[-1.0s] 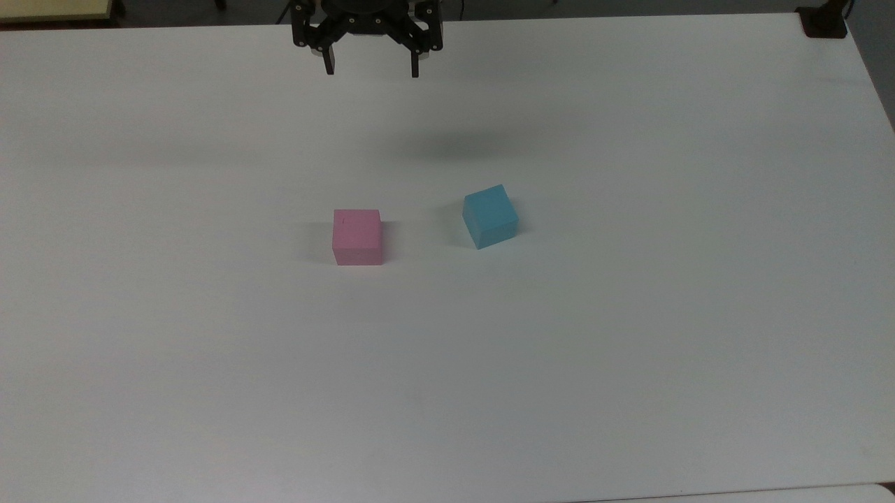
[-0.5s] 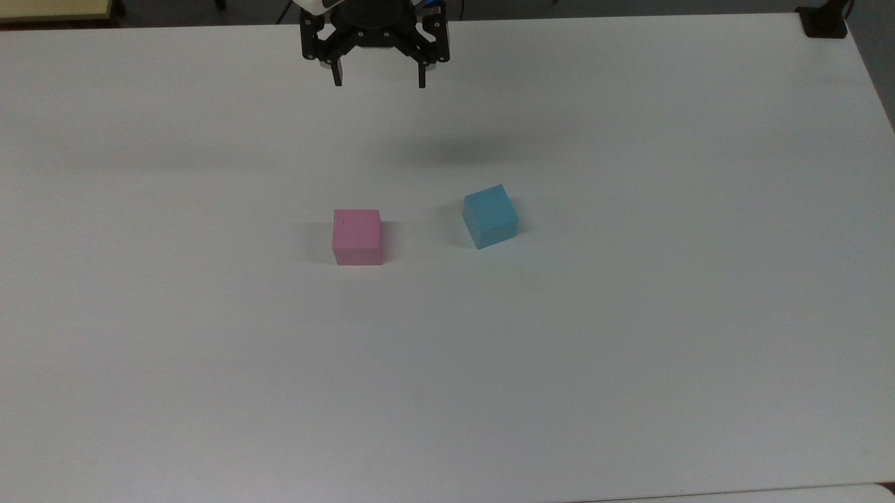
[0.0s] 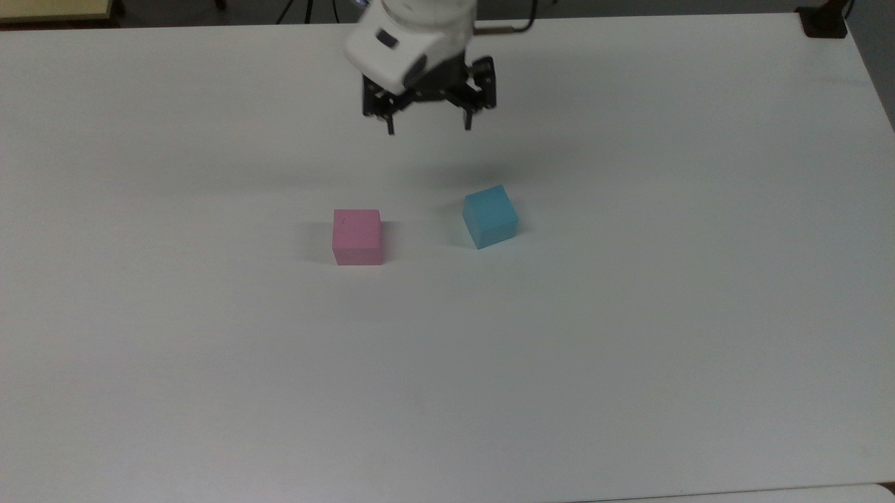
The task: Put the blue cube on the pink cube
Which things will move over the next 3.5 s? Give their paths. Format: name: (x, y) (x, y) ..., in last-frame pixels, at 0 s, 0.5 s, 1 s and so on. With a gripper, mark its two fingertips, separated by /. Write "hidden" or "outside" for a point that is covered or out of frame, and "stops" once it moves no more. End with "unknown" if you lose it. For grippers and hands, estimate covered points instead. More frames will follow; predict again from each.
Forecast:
blue cube: (489, 217) (489, 217) (486, 220) (445, 219) (364, 214) (350, 217) stops
black robot gripper: (392, 134)/(467, 130) (448, 193)/(512, 183) (459, 218)/(510, 207) (421, 224)/(468, 216) (339, 216)/(389, 217) (321, 209)/(380, 211) (312, 168)/(389, 171) (320, 112)/(403, 117)

